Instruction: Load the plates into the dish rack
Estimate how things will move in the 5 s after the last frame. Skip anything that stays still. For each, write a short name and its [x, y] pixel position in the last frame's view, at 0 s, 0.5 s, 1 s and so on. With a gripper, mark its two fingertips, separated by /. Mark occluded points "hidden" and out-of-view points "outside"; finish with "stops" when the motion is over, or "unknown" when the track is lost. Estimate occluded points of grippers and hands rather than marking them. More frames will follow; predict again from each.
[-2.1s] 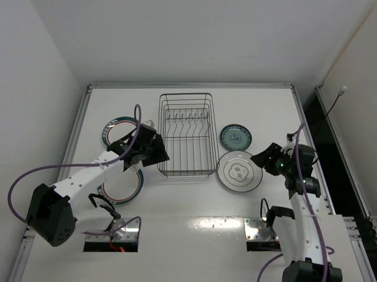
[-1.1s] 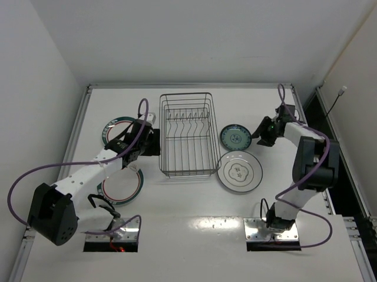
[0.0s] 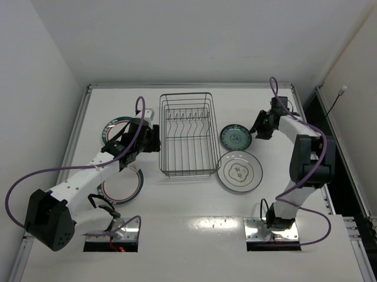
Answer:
small blue-green patterned plate: [236, 137] [236, 137] [243, 122] [237, 102] [217, 104] [208, 115] [205, 120] stops
white plate with thin dark rim: [240, 171] [240, 171] [240, 171] [240, 171] [240, 171] [240, 171] [240, 171] [240, 171] [238, 170] [237, 166] [245, 160]
robot's right gripper: [250, 133]/[255, 136] [246, 142]/[249, 145] [251, 136]/[251, 136] [254, 105]/[254, 105] [227, 106]/[227, 106] [217, 113]/[217, 113] [213, 117]/[218, 117] [270, 142]/[278, 146] [254, 173]/[260, 178] [252, 175]/[253, 176] [282, 112]/[282, 112]

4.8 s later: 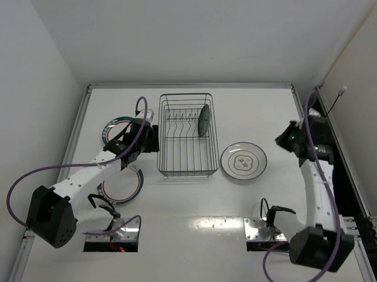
white plate with thin dark rim: [243, 160] [247, 158] [249, 163] [247, 162] [246, 161] [244, 158] [260, 105] [214, 104] [206, 106] hidden [199, 117]
robot's left gripper: [148, 143]/[157, 143] [148, 143]/[157, 143] [148, 143]/[157, 143] [148, 143]/[157, 144] [148, 144]/[157, 144] [148, 144]/[157, 144] [148, 144]/[157, 144] [147, 144]/[156, 144] [143, 144]/[153, 144] [142, 144]/[151, 143] [132, 145]/[145, 144]
robot's right gripper: [275, 139]/[275, 139] [266, 112]/[266, 112] [259, 158]/[260, 158] [261, 168]/[268, 176] [254, 171]/[257, 176] [254, 173]/[254, 173] [272, 123]/[272, 123] [227, 116]/[227, 117] [217, 117]/[217, 117] [206, 122]/[207, 122] [204, 120]/[207, 121]

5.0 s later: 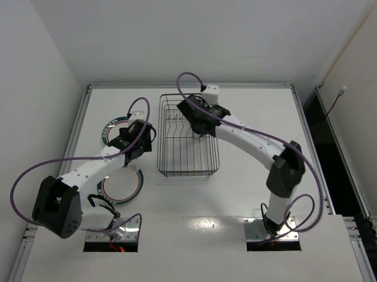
plate with green and red rim: [121, 134] [121, 134] [121, 134] [118, 130] [134, 108] [171, 98] [191, 106] [192, 111] [191, 115] [191, 118] [193, 118]
robot's left gripper: [131, 146]/[143, 145] [135, 137]/[146, 138] [134, 143]/[142, 143] [130, 141]/[130, 141] [142, 99]/[142, 99] [175, 88]/[175, 88] [190, 96]/[190, 96] [191, 99]/[191, 99] [191, 104]/[191, 104] [194, 104]/[195, 104] [170, 92]/[184, 91]
robot's right gripper: [206, 119]/[209, 120] [233, 115]/[236, 117] [233, 116]/[236, 117] [236, 115]/[239, 117] [238, 116]/[241, 118] [239, 117]/[242, 118] [239, 118]/[242, 120] [241, 121]/[244, 122] stops

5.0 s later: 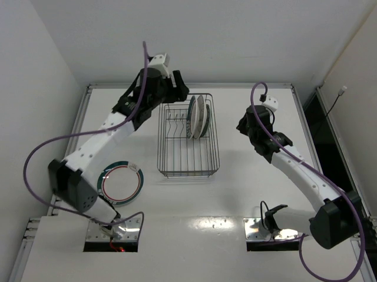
plate with green and red rim: [120, 183] [120, 183] [120, 183] [120, 183] [127, 162] [135, 130] [158, 101] [186, 99] [187, 108] [185, 118] [187, 118]
robot's left gripper: [175, 91]/[188, 90] [128, 154]/[139, 149] [132, 171]/[147, 167] [136, 181]/[146, 179] [132, 181]/[134, 181] [143, 116]/[143, 116] [166, 92]/[166, 92] [187, 90]/[187, 90] [186, 99]/[186, 99] [186, 109]/[186, 109] [171, 87]/[189, 82]

